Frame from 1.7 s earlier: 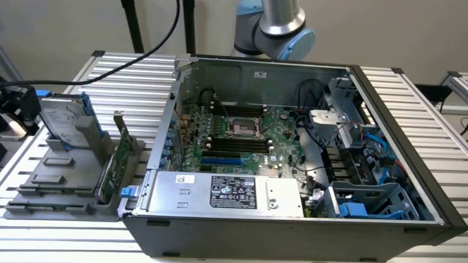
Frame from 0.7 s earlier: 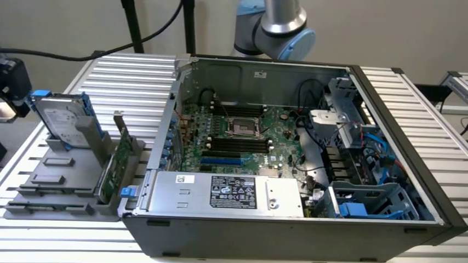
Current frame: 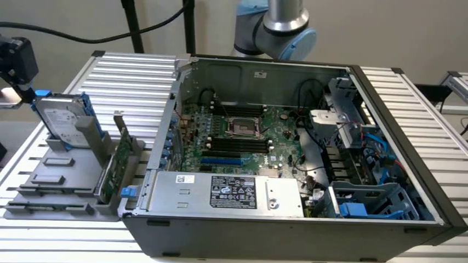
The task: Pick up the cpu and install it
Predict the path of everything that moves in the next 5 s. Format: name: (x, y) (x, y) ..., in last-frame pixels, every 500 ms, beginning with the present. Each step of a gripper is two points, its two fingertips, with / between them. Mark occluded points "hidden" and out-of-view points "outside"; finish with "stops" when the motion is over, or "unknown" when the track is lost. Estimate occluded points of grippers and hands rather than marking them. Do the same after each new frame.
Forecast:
silver square CPU: (6, 98) (17, 91) (30, 87) (46, 86) (61, 85) (77, 84) (93, 83) (109, 82) (124, 81) (137, 79) (151, 76)
gripper: (34, 101)/(5, 100) (42, 94)/(13, 92) (55, 90)/(25, 88) (68, 88)/(39, 86) (82, 86)/(53, 85) (96, 86)/(67, 85) (111, 86)/(82, 84) (127, 84)/(98, 83) (141, 82)/(112, 81) (154, 80)/(125, 79) (166, 78)/(138, 77)

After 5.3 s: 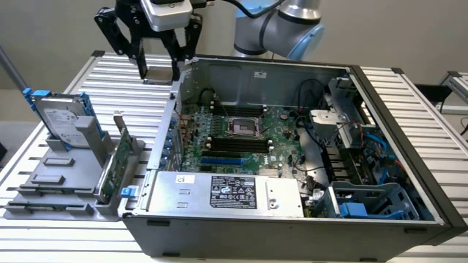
silver square CPU: (159, 75) (170, 73) (181, 69) (191, 66) (201, 64) (212, 63) (224, 64) (233, 66) (241, 67) (244, 69) (248, 71)
gripper: (173, 77)/(146, 76) (184, 74)/(157, 73) (194, 71)/(168, 70) (204, 68)/(178, 67) (213, 66)/(188, 64) (224, 65)/(199, 64) (234, 67)/(210, 66) (243, 68)/(220, 67) (251, 69)/(229, 68) (258, 71)/(236, 70) (262, 74)/(241, 73)

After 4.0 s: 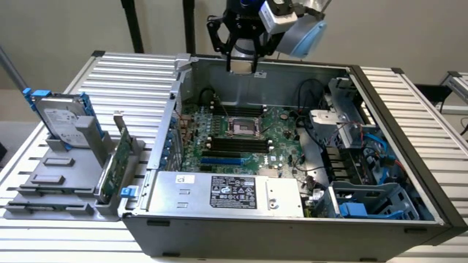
silver square CPU: (241, 67) (244, 69) (248, 71) (251, 72) stops
gripper: (251, 69)/(229, 68) (258, 71)/(236, 70) (262, 74)/(241, 73) (264, 75)/(243, 74) stops

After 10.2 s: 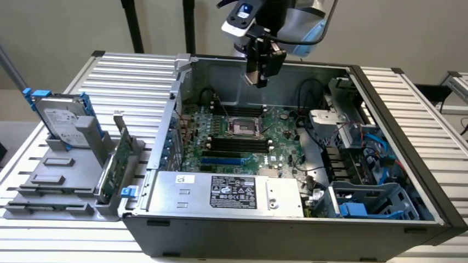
silver square CPU: (254, 77) (255, 79) (255, 81) (255, 82) (255, 84) (254, 85) (253, 87) (252, 89) (250, 93) (248, 96) (246, 100)
gripper: (262, 84)/(252, 73) (261, 86)/(253, 75) (260, 88)/(254, 76) (259, 90)/(254, 78) (258, 92)/(255, 79) (256, 93)/(254, 80) (254, 94)/(251, 81) (253, 97)/(251, 84) (251, 100)/(249, 87) (249, 103)/(247, 91) (248, 106)/(246, 94)

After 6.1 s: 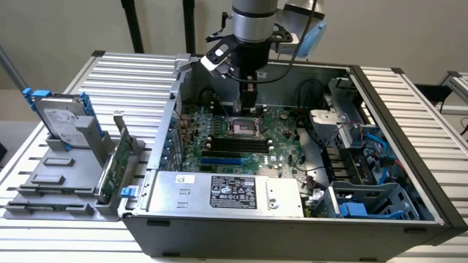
silver square CPU: (244, 105) (244, 108) (244, 111) (244, 114) (244, 117) (244, 120) (244, 123) stops
gripper: (246, 113)/(245, 101) (246, 117)/(245, 104) (246, 120)/(244, 107) (246, 122)/(245, 110) (247, 125)/(246, 113) (247, 128)/(246, 115) (247, 130)/(245, 117) stops

